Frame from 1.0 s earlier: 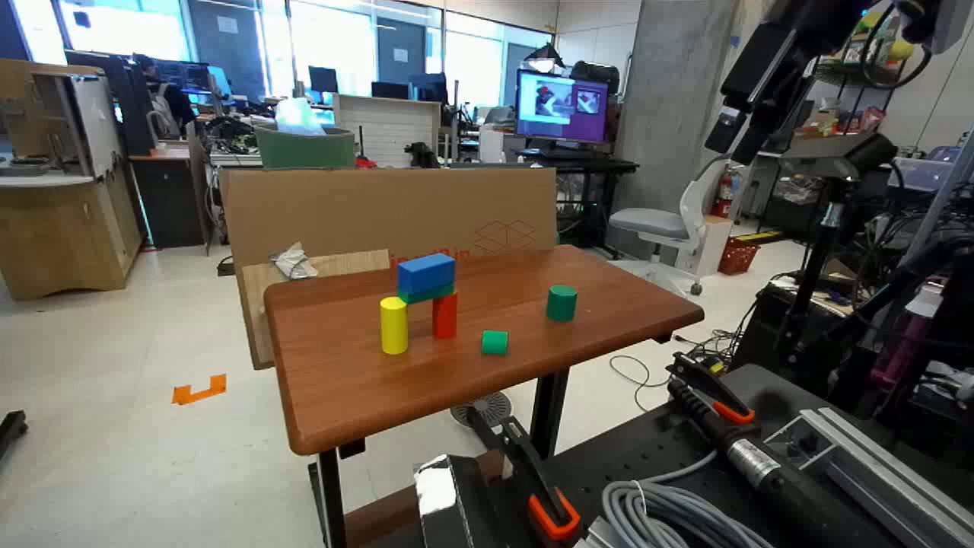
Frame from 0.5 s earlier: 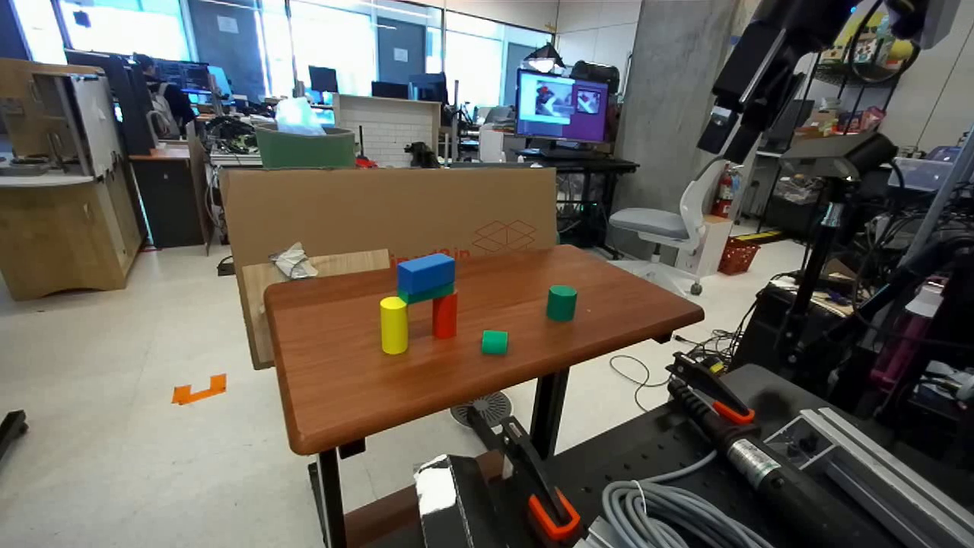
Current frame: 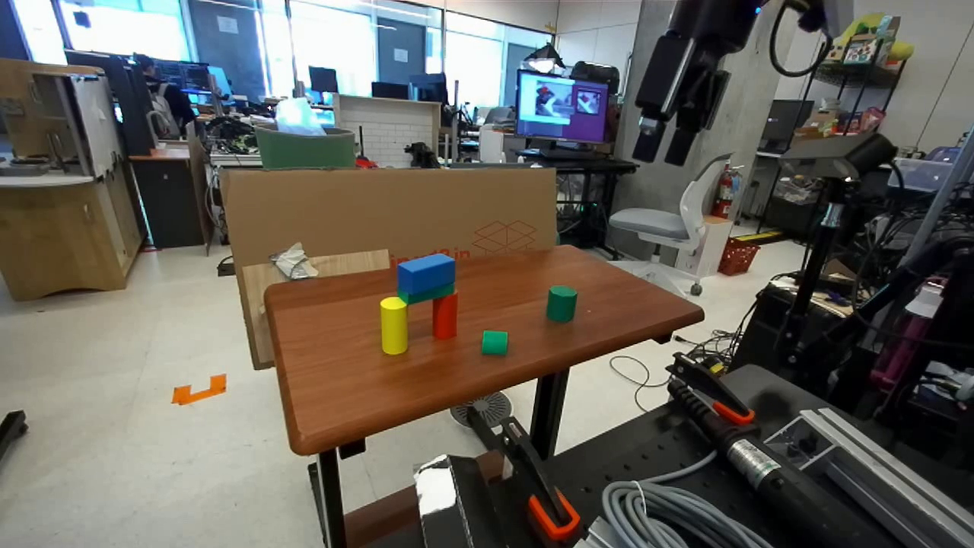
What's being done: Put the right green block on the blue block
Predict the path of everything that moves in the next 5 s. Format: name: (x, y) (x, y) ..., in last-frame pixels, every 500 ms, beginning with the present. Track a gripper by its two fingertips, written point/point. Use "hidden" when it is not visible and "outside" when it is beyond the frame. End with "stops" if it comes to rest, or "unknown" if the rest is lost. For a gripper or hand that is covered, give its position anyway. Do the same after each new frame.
large green cylinder block: (562, 303) (562, 303) (562, 303) (562, 303) (562, 303) (562, 303) (562, 303) (561, 303) (556, 298) (538, 266) (489, 212)
gripper: (671, 168)/(643, 164) (639, 197)/(606, 197) (603, 234)/(568, 240) (589, 254)/(550, 264) (595, 269)/(557, 286) (572, 281)/(536, 300) (562, 295)/(527, 315) (564, 306)/(531, 327) (563, 311)/(547, 321) (540, 274)/(524, 283) (491, 219)/(473, 227)

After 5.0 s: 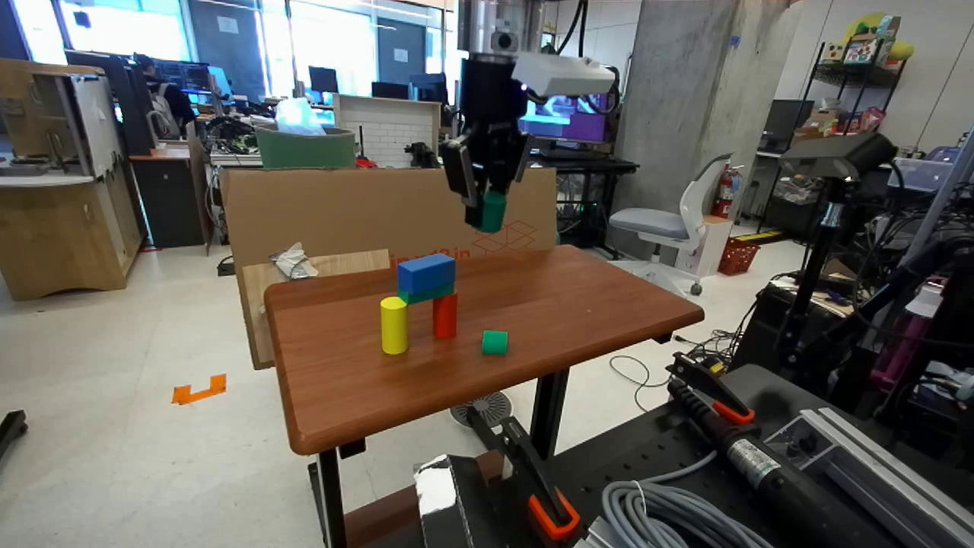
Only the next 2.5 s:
large green cylinder block: (489, 212) (466, 216) (453, 221) (447, 224) (434, 235) (423, 245)
gripper: (491, 219)/(473, 227) (469, 226)/(450, 233) (459, 230)/(440, 238) (453, 232)/(433, 240) (438, 248)/(417, 256) (436, 246)/(406, 258)

